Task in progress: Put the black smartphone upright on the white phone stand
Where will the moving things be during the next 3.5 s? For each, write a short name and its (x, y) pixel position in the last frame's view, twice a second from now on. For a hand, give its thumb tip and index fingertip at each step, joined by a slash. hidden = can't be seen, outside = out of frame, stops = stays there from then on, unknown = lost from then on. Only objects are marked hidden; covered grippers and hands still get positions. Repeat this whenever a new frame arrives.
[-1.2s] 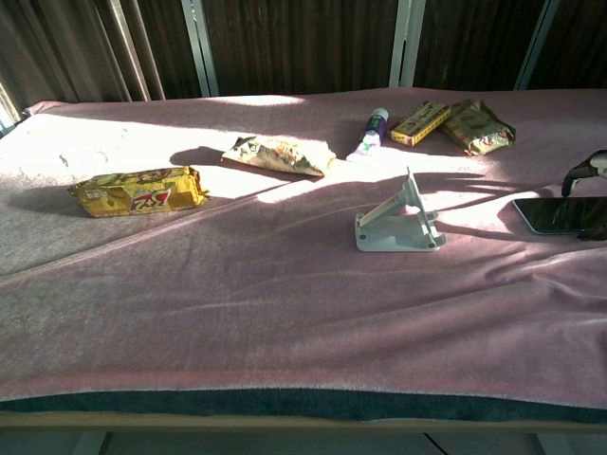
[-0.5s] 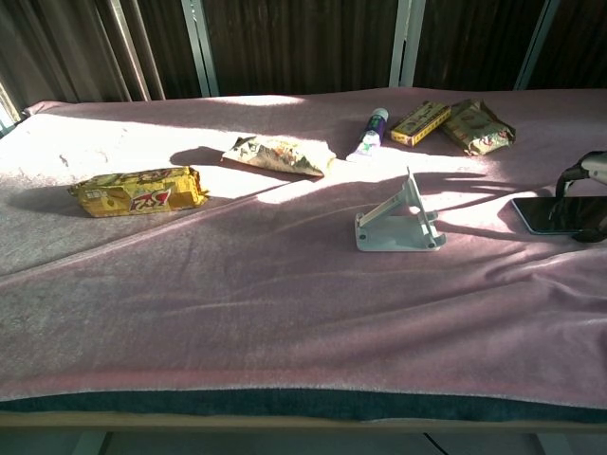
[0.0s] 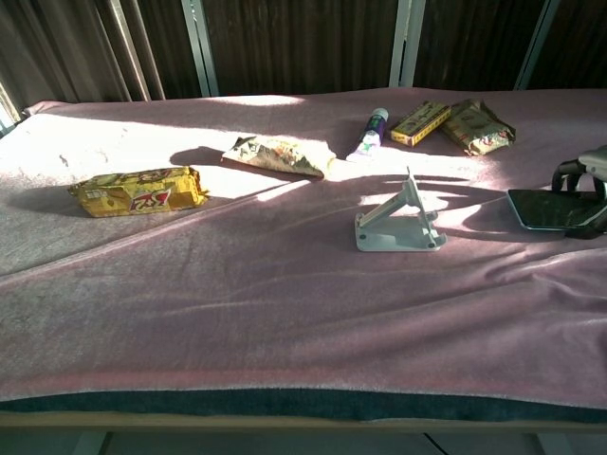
black smartphone: (580, 210) (561, 176) (486, 128) (437, 150) (427, 166) (422, 175) (419, 180) (418, 182)
five-fingered robot hand: (568, 233)/(556, 191) (549, 197)/(544, 153) (481, 140)/(486, 107) (433, 160)/(435, 130) (425, 173)/(426, 145) (421, 184)/(420, 155) (421, 197)/(418, 163) (440, 200)/(437, 139)

